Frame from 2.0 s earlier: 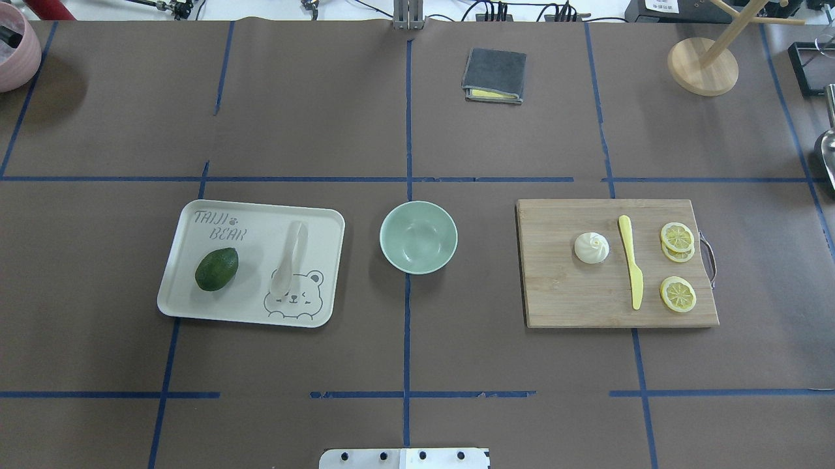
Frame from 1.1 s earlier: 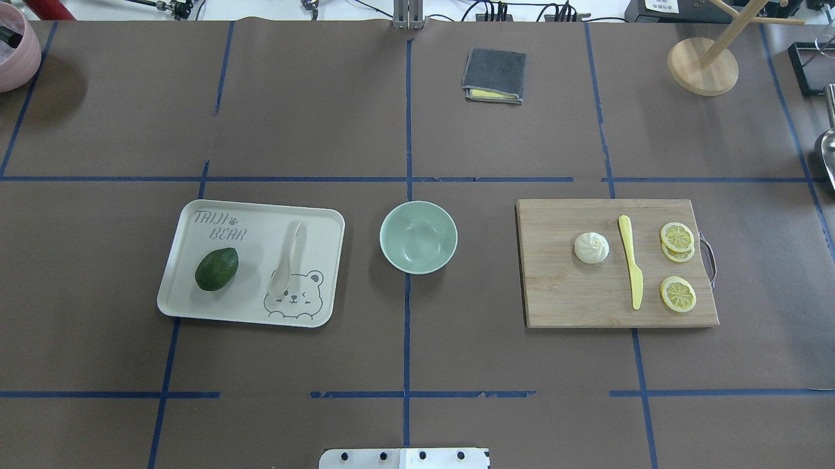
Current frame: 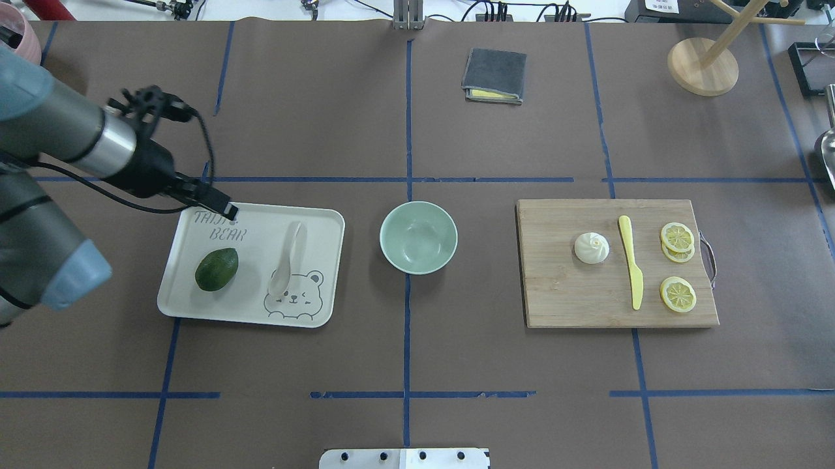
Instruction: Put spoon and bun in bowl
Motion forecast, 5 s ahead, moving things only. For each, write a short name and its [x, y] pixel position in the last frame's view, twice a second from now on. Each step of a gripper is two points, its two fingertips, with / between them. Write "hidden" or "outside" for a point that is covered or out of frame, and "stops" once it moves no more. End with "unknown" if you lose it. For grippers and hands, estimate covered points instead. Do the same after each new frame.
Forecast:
white ceramic spoon: [286, 261] [286, 261] [286, 261] [282, 260] [299, 251] [353, 245] [424, 254] [420, 261] stops
robot's left gripper: [194, 202]/[231, 215] [268, 226]/[307, 240] [272, 228]/[306, 240] [285, 236]/[294, 240] [296, 234]/[299, 235] [374, 220]/[378, 221] [426, 217]/[431, 217] [421, 208]/[440, 211] [413, 192]/[439, 197] [340, 169]/[369, 178] [300, 166]/[330, 177]
robot's right gripper: outside outside outside outside outside outside outside outside outside [731, 220]/[772, 222] [613, 239]/[656, 244]

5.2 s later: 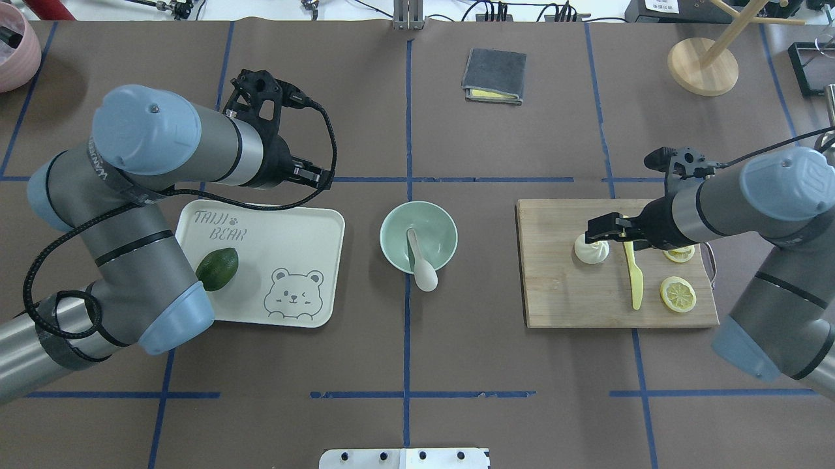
white steamed bun: [591, 248] [591, 248] [591, 247] [587, 242] [514, 238] [444, 238] [430, 243] stops
robot's left gripper: [297, 166]/[328, 178] [295, 166]/[328, 178] [295, 165]/[328, 178] [294, 165]/[329, 178] [275, 163]/[310, 176] [246, 160]/[281, 174] [244, 161]/[279, 175] [218, 163]/[253, 177] [82, 133]/[114, 155] outside outside
robot's right gripper: [587, 238]/[631, 245] [567, 245]/[611, 250] [575, 252]/[608, 255] [584, 247]/[589, 248] [520, 225]/[524, 226] [445, 242]/[450, 243] [422, 235]/[446, 241] [442, 224]/[491, 238] [620, 213]/[673, 220] [813, 188]/outside outside

